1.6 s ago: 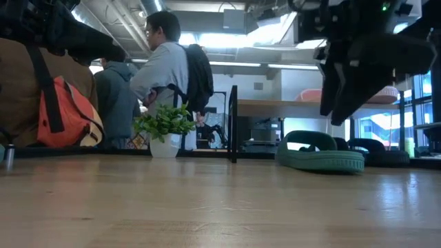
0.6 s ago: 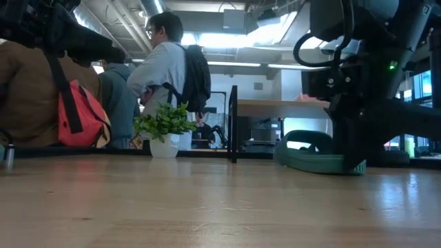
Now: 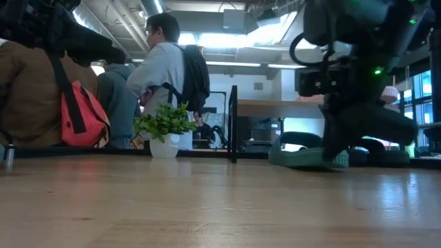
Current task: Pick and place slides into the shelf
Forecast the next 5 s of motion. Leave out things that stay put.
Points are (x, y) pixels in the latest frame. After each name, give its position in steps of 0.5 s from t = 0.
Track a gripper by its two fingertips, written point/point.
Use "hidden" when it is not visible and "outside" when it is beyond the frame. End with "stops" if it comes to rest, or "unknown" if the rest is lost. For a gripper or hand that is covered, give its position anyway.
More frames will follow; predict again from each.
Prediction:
green slide: (308, 152) (302, 151) stops
robot's left gripper: (119, 51)/(111, 44) (119, 51)/(111, 44) (119, 51)/(111, 44) (119, 51)/(111, 44) (119, 51)/(111, 44) (119, 51)/(111, 44) (119, 51)/(111, 44) (119, 51)/(111, 44) (119, 51)/(111, 44) (118, 50)/(110, 43) (117, 44)/(106, 35)
robot's right gripper: (326, 158)/(325, 157) (314, 154)/(313, 153) (310, 153)/(309, 152) (316, 154)/(315, 153) (322, 156)/(322, 153) (325, 159)/(323, 154) (324, 161)/(324, 154) (303, 144)/(303, 138) (291, 131)/(289, 126) (312, 105)/(308, 107) (326, 86)/(320, 91)

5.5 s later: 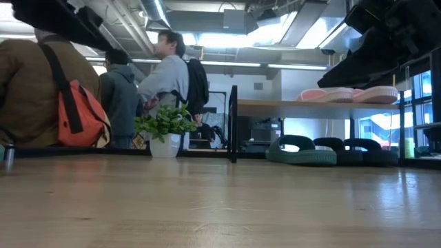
green slide: (1, 153) (1, 153) (1, 153) (1, 153) (1, 153) (1, 153) (3, 153) (6, 151) (31, 133) (73, 112) (168, 109)
robot's left gripper: (110, 47)/(95, 41) (45, 58)/(20, 51) outside outside outside outside outside outside (10, 82)/(9, 83) (109, 80)/(109, 80) (201, 85)/(201, 85)
robot's right gripper: (324, 78)/(319, 84) (325, 79)/(319, 84) (324, 78)/(319, 84) (326, 83)/(320, 88) (326, 83)/(320, 88) (326, 83)/(320, 88) (327, 84)/(321, 89) (327, 85)/(321, 89) (327, 85)/(321, 89) (331, 76)/(327, 83) (363, 86)/(358, 93)

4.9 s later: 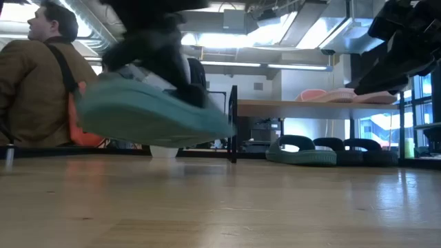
green slide: (152, 113) (232, 95) (230, 124) (228, 147) (228, 151) stops
robot's left gripper: (184, 87)/(184, 87) (237, 73)/(237, 73) (243, 102)/(243, 102) (246, 116)/(246, 116) (246, 114)/(247, 117) (247, 109)/(248, 119) (238, 56)/(237, 58) (176, 6)/outside (121, 40)/(115, 32) (112, 50)/(106, 42) (106, 61)/(99, 54)
robot's right gripper: (360, 84)/(355, 91) (363, 87)/(359, 94) (363, 87)/(359, 94) (363, 87)/(359, 94) (363, 88)/(359, 94) (363, 88)/(359, 94) (363, 87)/(359, 94) (361, 84)/(358, 91) (356, 75)/(352, 84) (339, 69)/(334, 81) (320, 68)/(315, 81)

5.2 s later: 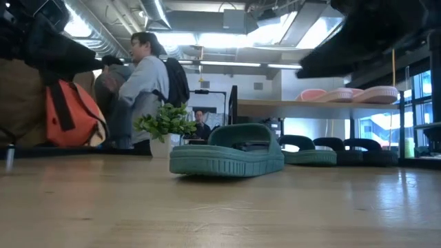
green slide: (228, 153) (228, 153) (228, 153) (242, 148) (256, 144) (272, 129) (289, 113) (294, 108) (285, 119) (276, 130) (271, 141)
robot's right gripper: (303, 66)/(299, 76) (254, 113)/(259, 108) (247, 145)/(252, 134) (254, 140)/(255, 136) (264, 135)/(264, 134) (282, 102)/(282, 101) (291, 85)/(290, 85) (280, 105)/(280, 104) (272, 112)/(272, 112) (270, 116)/(270, 115) (267, 130)/(267, 130)

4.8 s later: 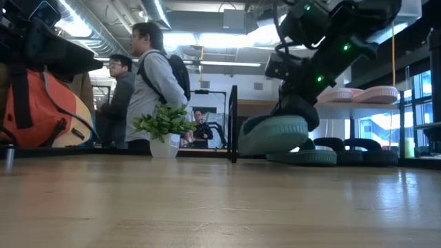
green slide: (272, 136) (270, 150) (271, 151) (271, 152) (271, 152) (271, 152) (271, 152) (271, 152) (269, 152) (263, 151) (259, 150)
robot's right gripper: (267, 123)/(267, 122) (268, 138)/(268, 136) (268, 141)/(269, 134) (267, 138)/(267, 127) (272, 123)/(269, 113) (288, 133)/(281, 128) (282, 138)/(276, 133) (283, 162)/(278, 156) (280, 161)/(279, 160) (270, 156)/(270, 155) (266, 154)/(265, 153)

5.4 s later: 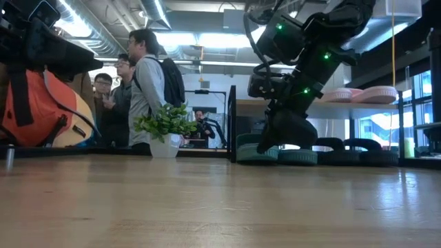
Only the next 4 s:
robot's right gripper: (259, 150)/(259, 149) (259, 150)/(259, 149) (260, 150)/(260, 148) (262, 153)/(261, 146) (269, 133)/(268, 127) (292, 76)/(290, 77) (325, 46)/(320, 53) (346, 73)/(340, 80) (355, 85)/(349, 92)

